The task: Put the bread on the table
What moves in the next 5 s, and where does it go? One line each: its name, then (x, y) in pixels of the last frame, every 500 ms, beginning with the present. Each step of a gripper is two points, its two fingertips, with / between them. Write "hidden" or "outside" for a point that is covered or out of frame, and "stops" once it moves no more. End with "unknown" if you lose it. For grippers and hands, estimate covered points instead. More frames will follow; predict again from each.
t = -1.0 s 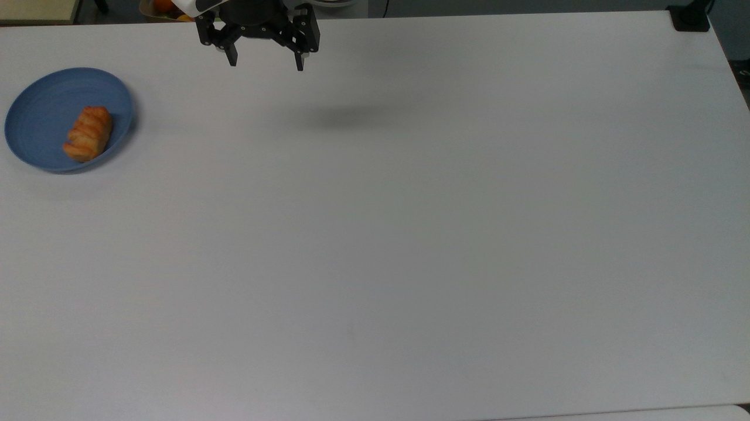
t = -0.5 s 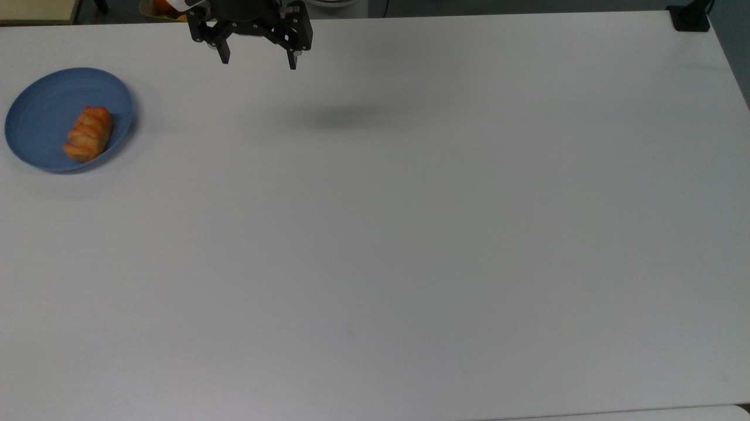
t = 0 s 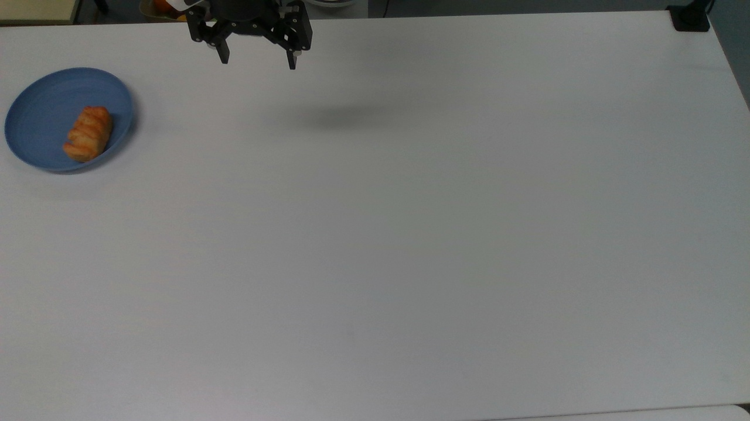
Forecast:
golden bread roll: (88, 133) (88, 133) (88, 133) (88, 133) (88, 133) (87, 133) (82, 132) (121, 124) (266, 139) (452, 161) (556, 191)
black robot gripper: (225, 62)/(293, 68) (177, 50)/(246, 57) (93, 45)/(159, 54) (44, 75)/(104, 86) (52, 107)/(103, 120) (65, 125)/(102, 136) (73, 125)/(90, 131) (114, 114)/(129, 121) (259, 128)/(275, 131) (443, 154)/(458, 151) (546, 187)/(564, 183)

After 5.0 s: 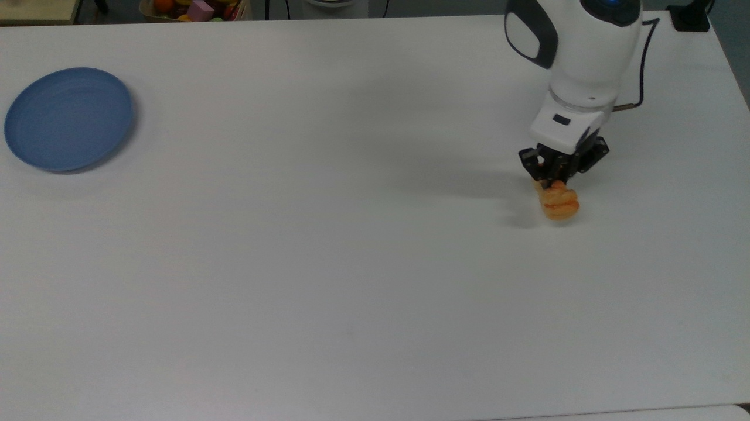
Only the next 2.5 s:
golden bread roll: (555, 191) (564, 207) stops
black robot gripper: (546, 187)/(564, 182) (550, 209)/(578, 204) (534, 205)/(590, 197) (508, 159)/(573, 153) (372, 93)/(441, 94) (249, 58)/(318, 64)

